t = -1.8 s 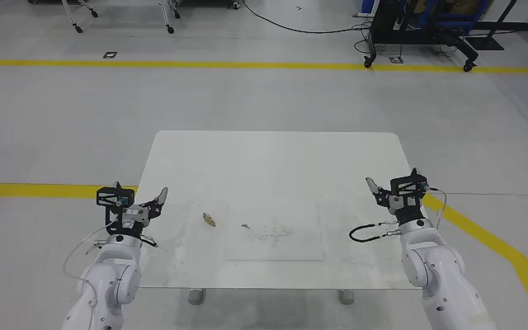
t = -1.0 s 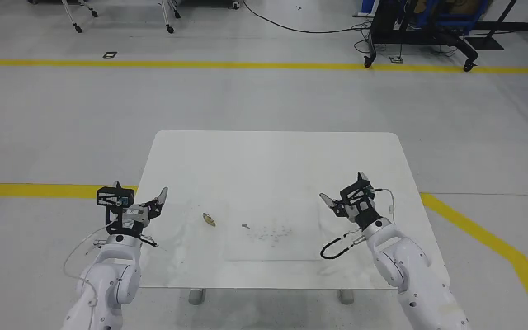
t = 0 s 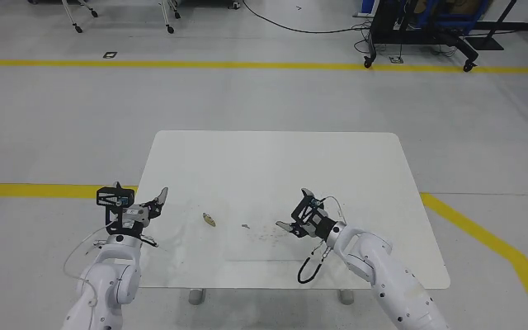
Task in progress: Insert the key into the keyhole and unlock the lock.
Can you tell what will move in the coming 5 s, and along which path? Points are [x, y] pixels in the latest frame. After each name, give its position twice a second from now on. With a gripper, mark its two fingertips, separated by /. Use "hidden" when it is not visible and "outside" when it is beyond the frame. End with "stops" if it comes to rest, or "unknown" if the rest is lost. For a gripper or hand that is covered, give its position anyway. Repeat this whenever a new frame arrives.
robot's left gripper: [118, 184]/[171, 190] [118, 184]/[171, 190] [118, 184]/[171, 190] [118, 184]/[171, 190] [118, 184]/[171, 190] [118, 184]/[171, 190] [177, 169]/[222, 194] [186, 174]/[229, 202] [208, 182]/[242, 218] [219, 186]/[246, 224] [220, 183]/[248, 219]
robot's right gripper: [276, 227]/[304, 190] [249, 256]/[263, 211] [243, 239]/[248, 221] [243, 228]/[244, 227] [241, 225]/[241, 224] [241, 223]/[241, 222] [241, 223]/[241, 222] [240, 222]/[240, 222] [246, 216]/[246, 215] [251, 210]/[251, 210] [253, 205]/[253, 205]

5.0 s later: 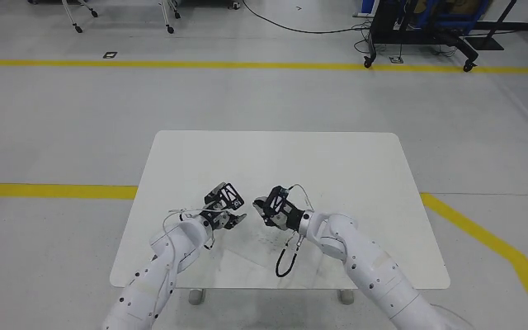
small silver key: hidden hidden hidden hidden [258, 192] [256, 189] [248, 194] [248, 195] [250, 193] [248, 193] [247, 190]
robot's left gripper: [220, 183]/[248, 219] [195, 164]/[233, 192] [201, 163]/[234, 188] [221, 170]/[215, 178] [231, 180]/[221, 192] [242, 192]/[240, 198] [246, 195]/[246, 197] [242, 191]/[242, 191] [243, 192]/[243, 192] [245, 194]/[246, 200] [245, 194]/[245, 194]
robot's right gripper: [253, 205]/[253, 205] [254, 204]/[254, 204] [251, 203]/[251, 203] [259, 186]/[259, 186] [258, 188]/[258, 188] [255, 183]/[255, 183] [247, 189]/[246, 189] stops

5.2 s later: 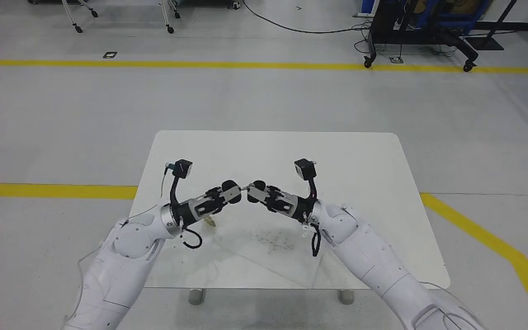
small silver key: [246, 188] [245, 187] [248, 193] [252, 202] [252, 204] [262, 200] [272, 196] stops
robot's left gripper: [240, 187]/[240, 188] [239, 185]/[239, 185] [241, 190]/[241, 191] [247, 200]/[247, 200] [247, 201]/[247, 201] [247, 200]/[247, 200] [237, 191]/[241, 200] [237, 189]/[248, 206] [186, 219]/[225, 226] [195, 220]/[223, 219] [203, 218]/[218, 217]
robot's right gripper: [248, 190]/[248, 190] [246, 190]/[246, 190] [260, 200]/[255, 186] [260, 203]/[257, 196] [254, 204]/[253, 201] [254, 204]/[254, 203] [269, 198]/[269, 198] [277, 195]/[277, 195] stops

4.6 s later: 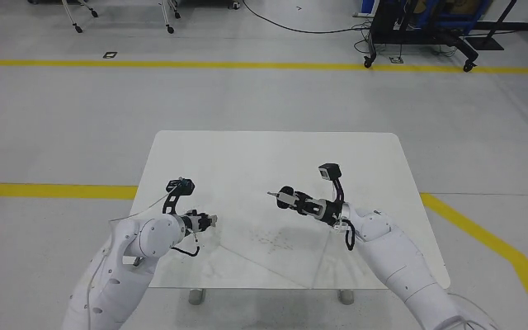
small silver key: [275, 195] [275, 195] [275, 195] [275, 195] [275, 195] [275, 194] [274, 192] [268, 187] [262, 182] [258, 180] [259, 176]
brass padlock: [209, 219] [212, 219] [214, 218] [211, 217] [215, 209] [229, 198] [245, 183] [249, 187] [250, 194] [252, 197] [256, 202]
robot's left gripper: [198, 218]/[220, 218] [203, 217]/[217, 216] [213, 215]/[213, 215] [210, 220]/[211, 220] [214, 206]/[215, 206] [234, 191]/[235, 191] [239, 176]/[239, 176] [249, 195]/[249, 195] [244, 190]/[244, 190] [249, 198]/[248, 198] [255, 205]/[254, 205]
robot's right gripper: [277, 195]/[277, 195] [277, 195]/[277, 195] [277, 195]/[277, 195] [277, 195]/[277, 195] [277, 195]/[277, 195] [277, 195]/[277, 195] [277, 193]/[276, 193] [272, 176]/[272, 176] [263, 186]/[263, 186] [261, 182]/[261, 182] [262, 177]/[262, 177]

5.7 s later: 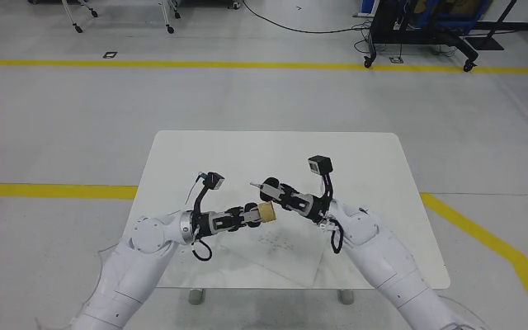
small silver key: [257, 186] [263, 193] [275, 198] [280, 209] [270, 204] [271, 195] [270, 192] [269, 191] stops
brass padlock: [262, 213] [252, 213] [252, 203] [255, 193] [262, 183] [261, 180] [259, 178] [258, 176] stops
robot's left gripper: [262, 213]/[262, 213] [257, 202]/[257, 202] [254, 187]/[254, 186] [261, 183]/[261, 183] [268, 176]/[268, 175] [266, 172]/[266, 172] [263, 171]/[263, 171] [261, 169]/[261, 169] stops
robot's right gripper: [260, 187]/[260, 187] [268, 195]/[268, 195] [274, 195]/[274, 195] [283, 213]/[283, 213] [268, 205]/[268, 206] [272, 193]/[272, 193] [270, 194]/[270, 194] [272, 191]/[272, 191] [272, 190]/[272, 190] [268, 186]/[269, 186] [271, 183]/[271, 183]

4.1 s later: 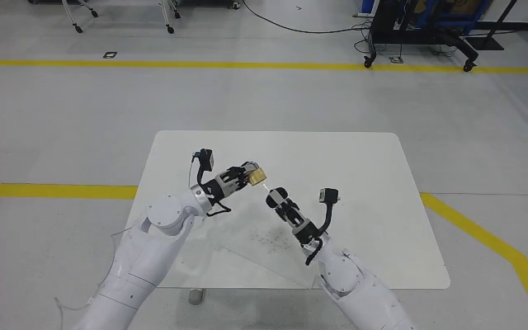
robot's left gripper: [258, 164]/[258, 164] [259, 165]/[259, 165] [261, 166]/[261, 165] [261, 163]/[261, 163] [264, 164]/[264, 164] [265, 166]/[265, 166] [259, 163]/[259, 162] [261, 171]/[261, 170] [266, 176]/[266, 176] [261, 166]/[261, 166] [264, 171]/[264, 170]
robot's right gripper: [271, 190]/[271, 190] [270, 184]/[270, 184] [271, 184]/[271, 184] [270, 184]/[270, 184] [272, 184]/[272, 184] [274, 181]/[275, 182] [299, 193]/[290, 185] [272, 214]/[260, 195] [264, 206]/[261, 188] [270, 222]/[256, 205] [268, 199]/[254, 211]

